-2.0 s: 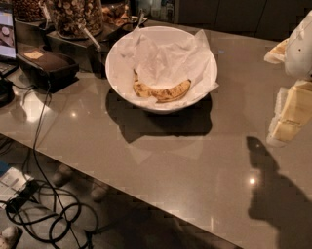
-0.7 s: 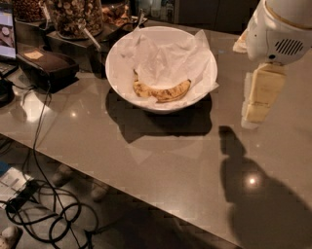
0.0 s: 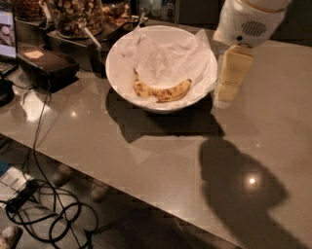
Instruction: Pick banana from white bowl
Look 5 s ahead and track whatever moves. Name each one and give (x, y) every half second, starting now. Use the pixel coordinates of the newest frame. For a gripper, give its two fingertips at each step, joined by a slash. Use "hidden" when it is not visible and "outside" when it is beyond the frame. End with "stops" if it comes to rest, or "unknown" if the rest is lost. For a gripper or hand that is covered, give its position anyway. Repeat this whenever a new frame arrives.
robot gripper: (221, 105)/(214, 38) (201, 92)/(194, 30) (188, 86)/(183, 28) (178, 83)/(177, 31) (174, 81)/(174, 36) (172, 83)/(172, 44) (173, 90)/(172, 53) (171, 96)/(171, 61) (171, 102)/(171, 68) (172, 103)/(172, 76) (172, 102)/(174, 84)

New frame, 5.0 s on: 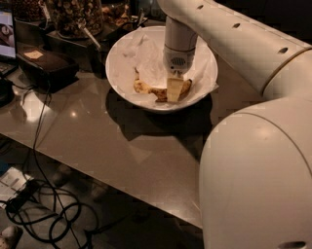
spotted yellow banana: (162, 91) (164, 91) (164, 91) (167, 89) (166, 86) (162, 79) (161, 76) (156, 72) (151, 72) (146, 77) (141, 80)
robot gripper: (172, 102)/(174, 84) (173, 101)/(175, 88) (174, 101)/(175, 89) (175, 99)/(176, 86) (175, 97)/(176, 83) (171, 91)/(172, 77) (170, 88)/(172, 73) (166, 85)/(168, 70) (162, 86)/(164, 70) (158, 92)/(160, 75) (155, 96)/(157, 77)

